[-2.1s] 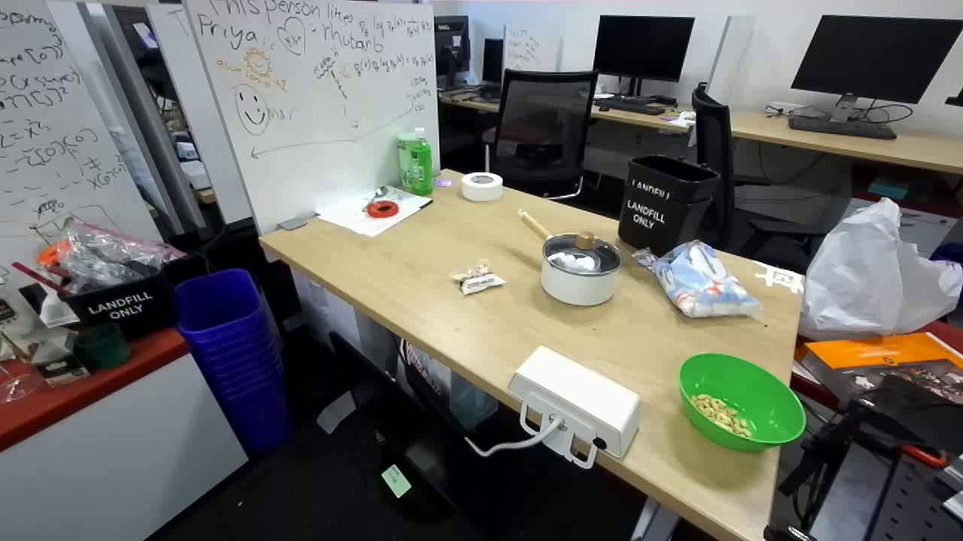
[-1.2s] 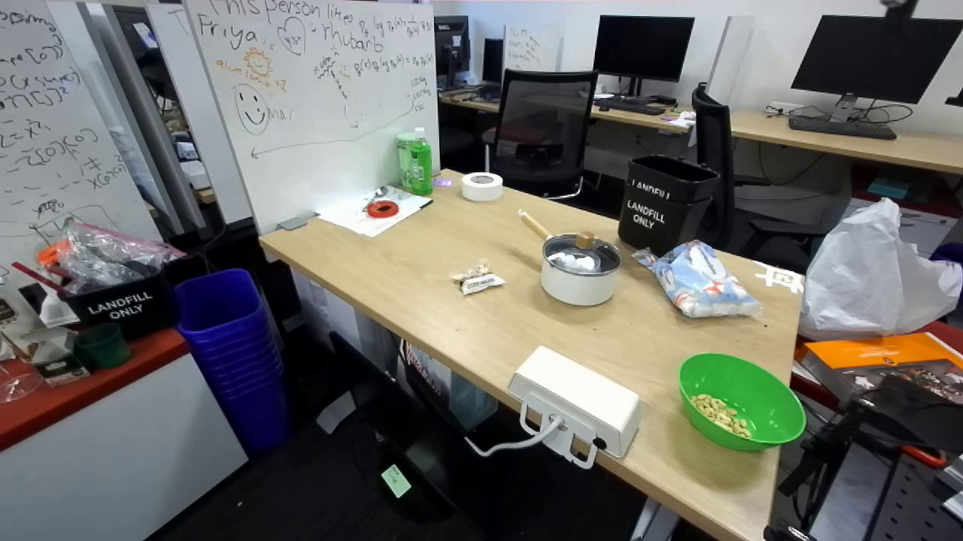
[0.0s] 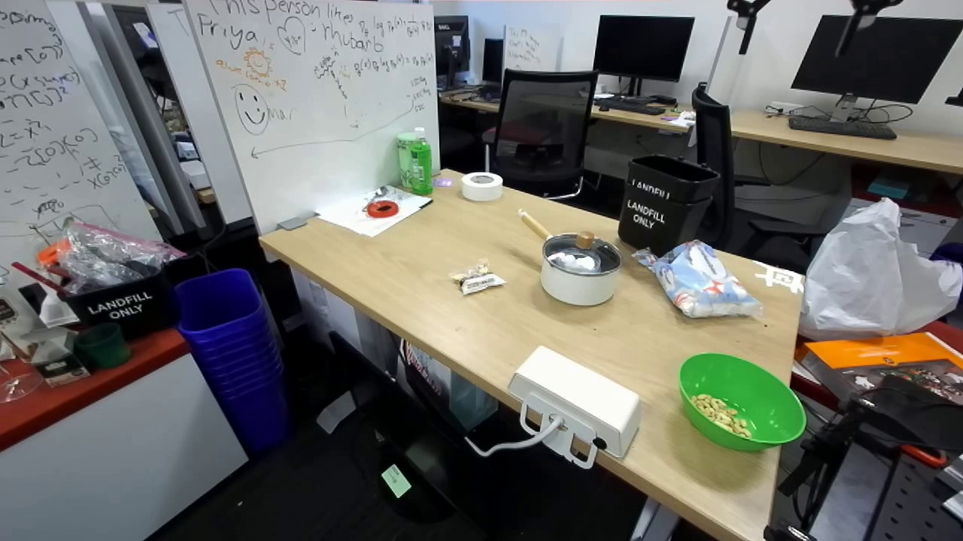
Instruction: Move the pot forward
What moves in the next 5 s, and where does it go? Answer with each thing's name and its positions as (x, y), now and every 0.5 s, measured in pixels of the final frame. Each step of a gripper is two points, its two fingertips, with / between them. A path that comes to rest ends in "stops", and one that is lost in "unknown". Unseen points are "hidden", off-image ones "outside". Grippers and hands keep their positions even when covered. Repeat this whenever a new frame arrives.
gripper: (834, 54)/(746, 52) (771, 80)/(698, 72) (652, 129)/(622, 115) (628, 133)/(612, 120) (628, 133)/(613, 120) (571, 148)/(579, 138) (557, 160)/(579, 148) (570, 181)/(595, 167) (570, 178)/(595, 165) (556, 195)/(581, 181) (541, 219)/(567, 203)

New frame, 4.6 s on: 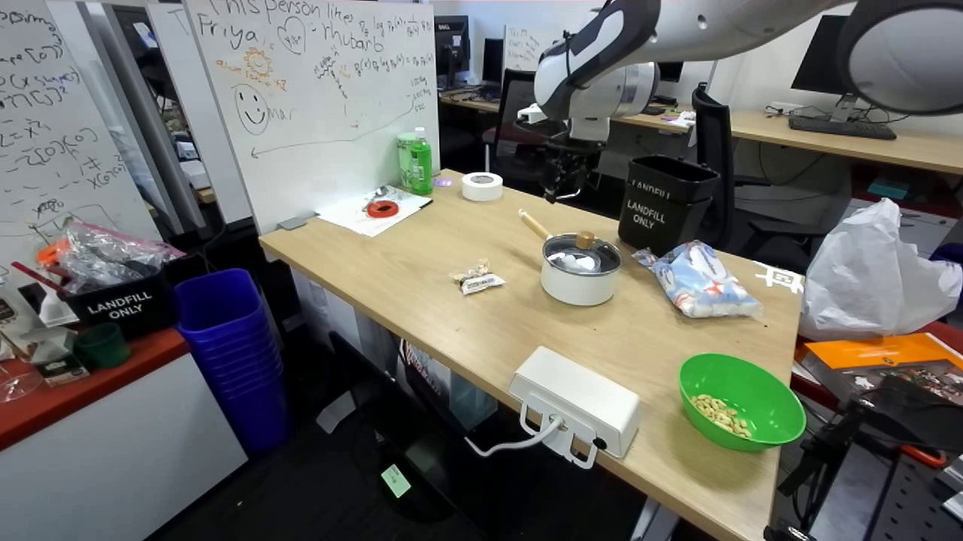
gripper: (553, 201)/(579, 186) (539, 222)/(565, 206) (543, 233)/(569, 217) (540, 240)/(564, 222) (538, 242)/(558, 226) (542, 239)/(550, 232) (546, 234)/(546, 234) (562, 235)/(562, 235) stops

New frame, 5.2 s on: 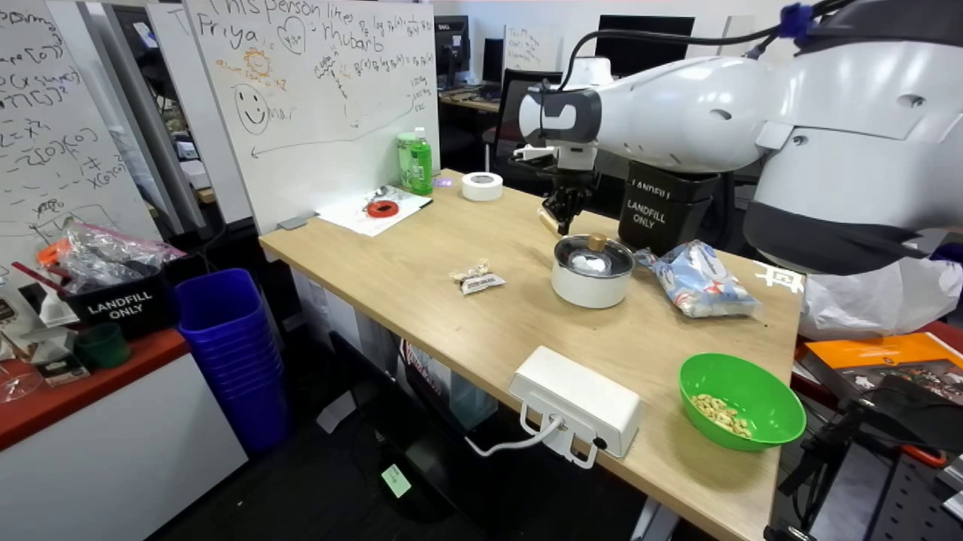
gripper: (564, 233)/(564, 233) (563, 235)/(563, 235) (557, 238)/(557, 238) (566, 238)/(566, 238) (577, 236)/(577, 236) (583, 231)/(583, 231) (605, 225)/(606, 225) (598, 229)/(598, 229) (579, 236)/(588, 234) (574, 228)/(599, 222) (572, 232)/(602, 225)

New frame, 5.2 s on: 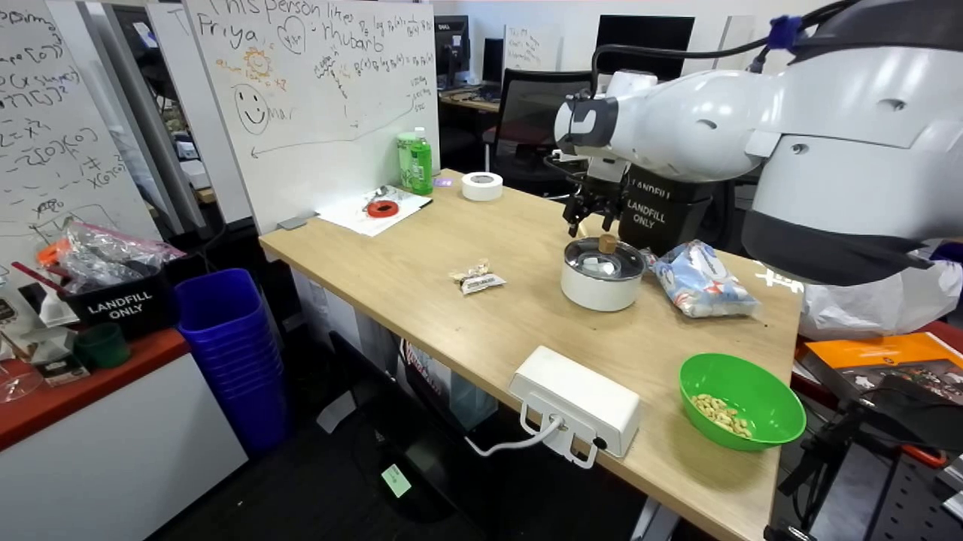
white lidded pot with wooden handle: (600, 270) (601, 272) (603, 274) (610, 273) (614, 272) (602, 270) (590, 268) (580, 266) (586, 261) (592, 256) (606, 256)
gripper: (575, 235)/(605, 229) (576, 241)/(606, 234) (577, 247)/(602, 242) (585, 251)/(594, 249) (586, 251)/(594, 249) (579, 252)/(586, 250) (564, 247)/(571, 244) (545, 244)/(551, 240) (555, 251)/(559, 246) (556, 245)/(558, 239) (568, 243)/(569, 238)

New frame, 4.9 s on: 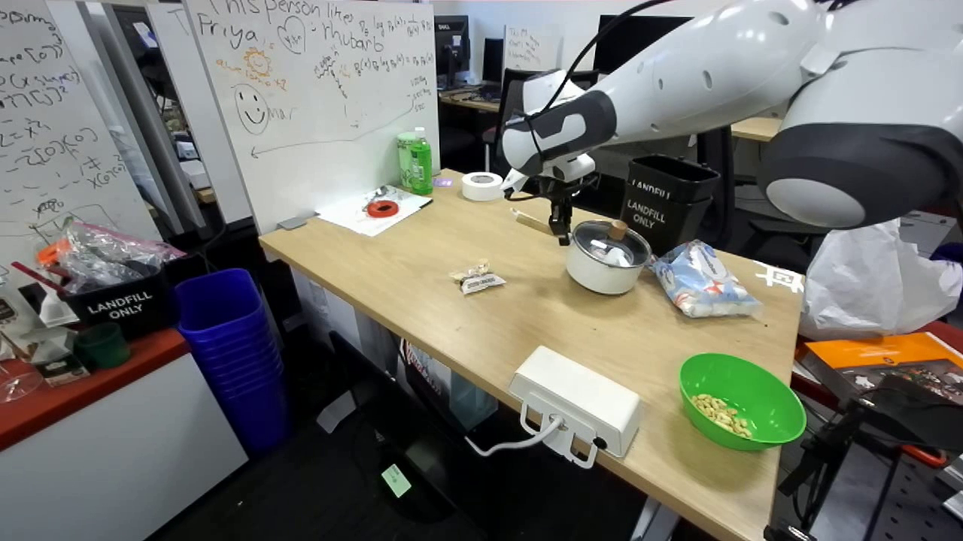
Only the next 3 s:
white lidded pot with wooden handle: (602, 254) (631, 272) (649, 290) (662, 304) (665, 315) stops
gripper: (565, 243)/(567, 238) (590, 251)/(591, 247) (608, 280)/(608, 275) (620, 288)/(620, 282) (626, 294)/(625, 284) (627, 288)/(625, 269) (629, 272)/(628, 253)

